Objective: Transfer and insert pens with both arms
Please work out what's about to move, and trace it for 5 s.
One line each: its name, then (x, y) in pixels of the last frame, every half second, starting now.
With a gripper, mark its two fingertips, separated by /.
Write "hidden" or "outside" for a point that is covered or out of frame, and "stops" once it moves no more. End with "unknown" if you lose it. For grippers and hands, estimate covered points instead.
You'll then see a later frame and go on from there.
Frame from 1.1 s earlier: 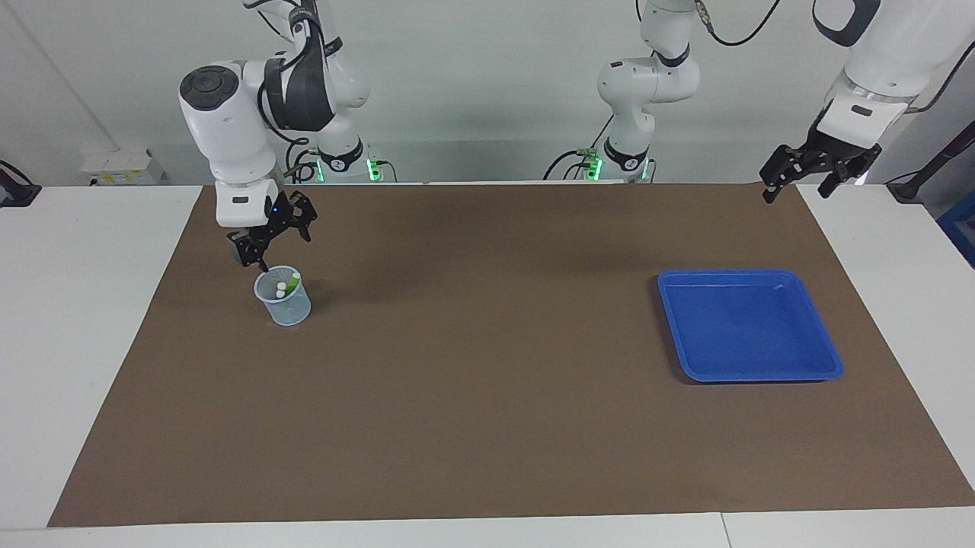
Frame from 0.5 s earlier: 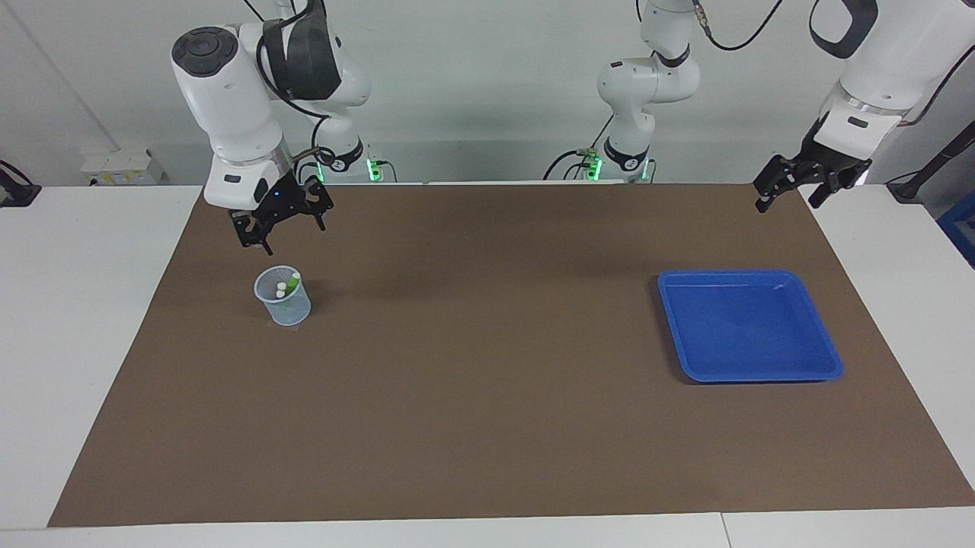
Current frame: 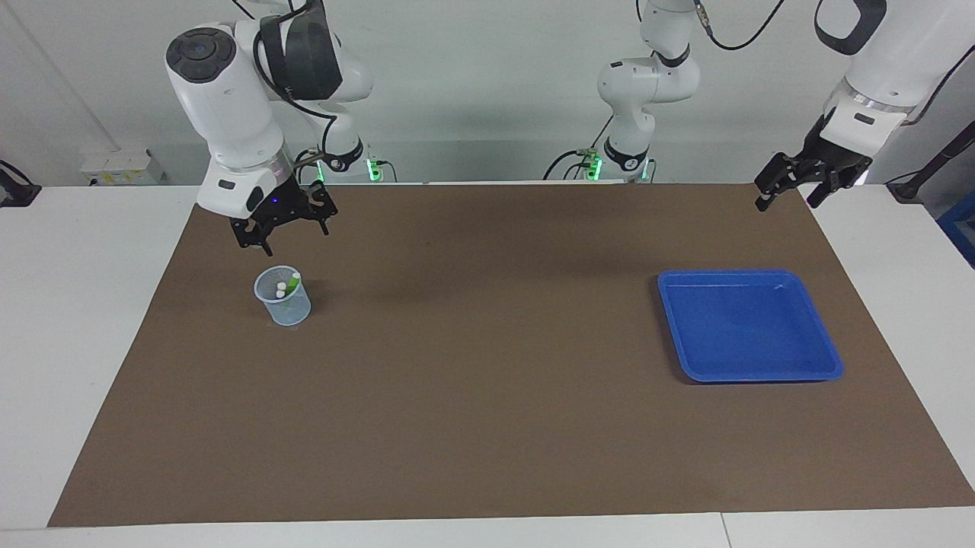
robot's right gripper: (271, 251)/(323, 233) (254, 248)/(307, 232) (254, 238)/(307, 223) (250, 248)/(303, 235) (246, 247)/(300, 234) (244, 245)/(298, 234) (244, 243)/(298, 235) (242, 240)/(297, 232) (237, 215)/(293, 207) stops

